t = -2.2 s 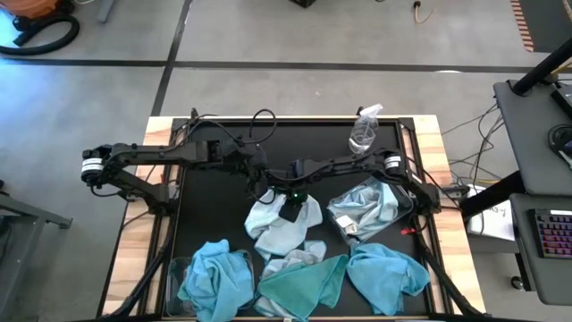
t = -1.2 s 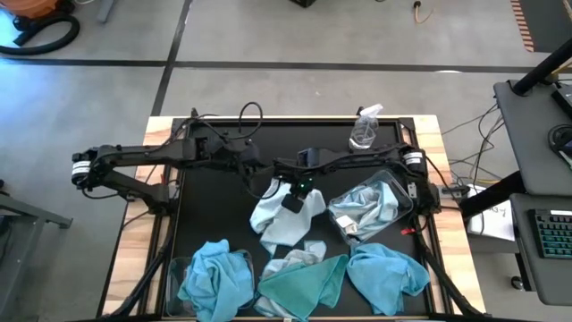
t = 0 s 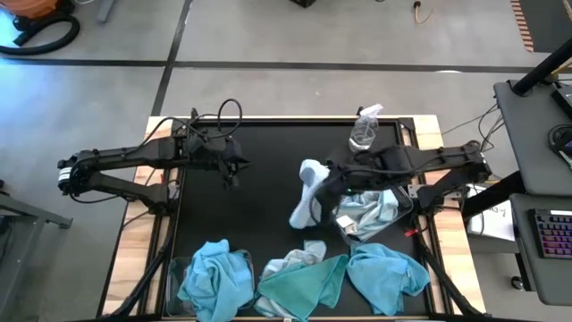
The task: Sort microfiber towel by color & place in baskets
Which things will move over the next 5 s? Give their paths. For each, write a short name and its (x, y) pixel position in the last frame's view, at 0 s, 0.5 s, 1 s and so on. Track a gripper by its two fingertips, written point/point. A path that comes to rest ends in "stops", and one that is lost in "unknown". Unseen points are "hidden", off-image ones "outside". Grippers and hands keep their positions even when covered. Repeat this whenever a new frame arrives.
pale blue towel: (311, 193) (324, 196) (336, 197) (345, 192) (354, 182) (361, 185) (367, 190) (364, 205) (363, 210) stops
right gripper: (321, 170)/(322, 174) (337, 172)/(339, 176) (353, 172)/(355, 176) (367, 165)/(369, 169) (374, 158)/(376, 162) (382, 167)/(383, 171) (388, 178)/(389, 181) (390, 194)/(391, 198) (386, 201)/(386, 204) (386, 198)/(387, 204) (386, 196)/(388, 204)

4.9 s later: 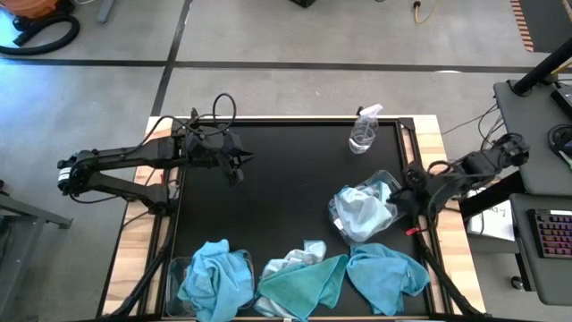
bright blue towel: (386, 276) (386, 276) (386, 276) (386, 276) (385, 276) (373, 270) (339, 246) (308, 220) (293, 196) (294, 194) (294, 191)
left gripper: (254, 153)/(254, 157) (254, 153)/(254, 157) (254, 153)/(254, 157) (254, 154)/(254, 159) (255, 155)/(255, 160) (256, 157)/(256, 162) (261, 164)/(260, 169) (268, 172)/(266, 176) (279, 182)/(276, 187) (281, 187)/(277, 196) (283, 185)/(278, 199)
right gripper: (388, 195)/(390, 202) (373, 204)/(378, 217) (355, 244)/(365, 254) (354, 256)/(367, 264) (357, 261)/(367, 267) (355, 257)/(358, 260) (337, 234)/(340, 237) (320, 212)/(322, 216) (307, 196)/(309, 200) (306, 190)/(306, 195) (305, 189)/(306, 194)

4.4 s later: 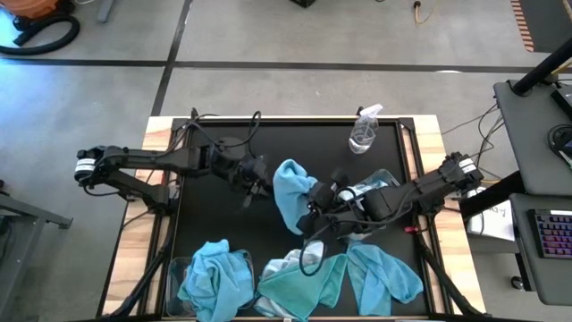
bright blue towel: (294, 194) (294, 192) (295, 190) (294, 189) (293, 190) (292, 190) (290, 190) (289, 190) (289, 190) (287, 194) (281, 191)
left gripper: (281, 187)/(277, 195) (283, 186)/(278, 198) (285, 184)/(279, 201) (286, 182)/(280, 201) (286, 179)/(280, 195) (285, 176)/(281, 189) (285, 177)/(282, 186) (285, 181)/(283, 185) (285, 182)/(283, 184) (285, 182)/(283, 184) (275, 179)/(273, 181)
right gripper: (306, 191)/(307, 195) (305, 189)/(306, 194) (305, 188)/(306, 193) (304, 188)/(305, 193) (303, 190)/(303, 194) (301, 191)/(302, 195) (300, 192)/(301, 196) (299, 192)/(300, 196) (299, 190)/(299, 197) (302, 184)/(295, 197) (309, 181)/(300, 197)

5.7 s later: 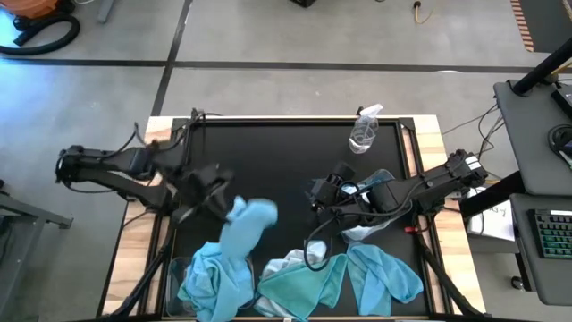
bright blue towel: (246, 227) (239, 245) (233, 264) (231, 272) stops
left gripper: (231, 219)/(228, 222) (224, 247)/(221, 249) (217, 274)/(214, 277) (216, 284)/(213, 288) (218, 282)/(214, 289) (220, 280)/(215, 290) (228, 279)/(221, 291) (239, 278)/(232, 289) (249, 277)/(244, 289) (266, 290)/(257, 301) (280, 282)/(274, 291)
right gripper: (313, 180)/(305, 194) (313, 182)/(304, 197) (314, 185)/(304, 201) (314, 190)/(305, 206) (315, 196)/(307, 212) (316, 202)/(309, 218) (320, 223)/(313, 238) (325, 258)/(318, 276) (317, 269)/(314, 291) (313, 269)/(311, 291) (313, 272)/(312, 290)

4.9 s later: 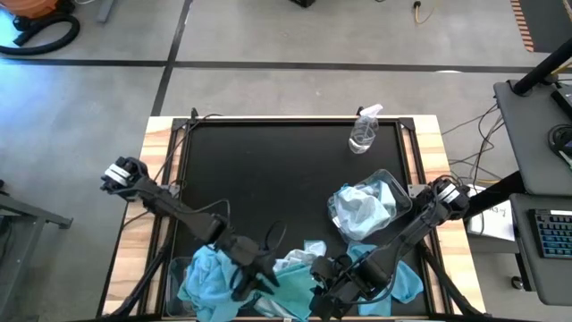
left gripper: (279, 285)/(273, 294) (284, 271)/(279, 280) (287, 268)/(282, 276) (289, 266)/(284, 275) (292, 267)/(286, 275) (297, 275)/(290, 281) (300, 276)/(291, 282) (300, 283)/(290, 289) (295, 291)/(284, 296) stops
right gripper: (313, 270)/(311, 290) (315, 278)/(314, 289) (316, 280)/(315, 289) (316, 280)/(315, 289) (316, 280)/(315, 289) (317, 280)/(316, 289) (317, 280)/(316, 290) (318, 280)/(317, 292) stops

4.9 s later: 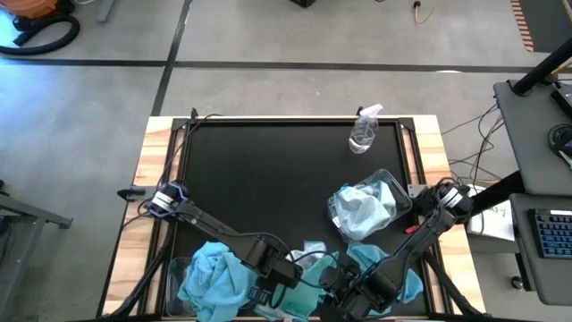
green towel: (302, 287) (302, 287) (302, 287) (302, 287) (298, 286) (271, 283) (245, 289) (237, 296) (225, 289) stops
left gripper: (297, 291)/(283, 297) (299, 294)/(287, 300) (298, 297)/(290, 301) (296, 298)/(292, 301) (291, 297)/(287, 299) (262, 294)/(258, 297) (228, 297)/(225, 300) (209, 300)/(205, 303) (193, 292)/(190, 296) (191, 291)/(188, 299) (190, 289)/(186, 301)

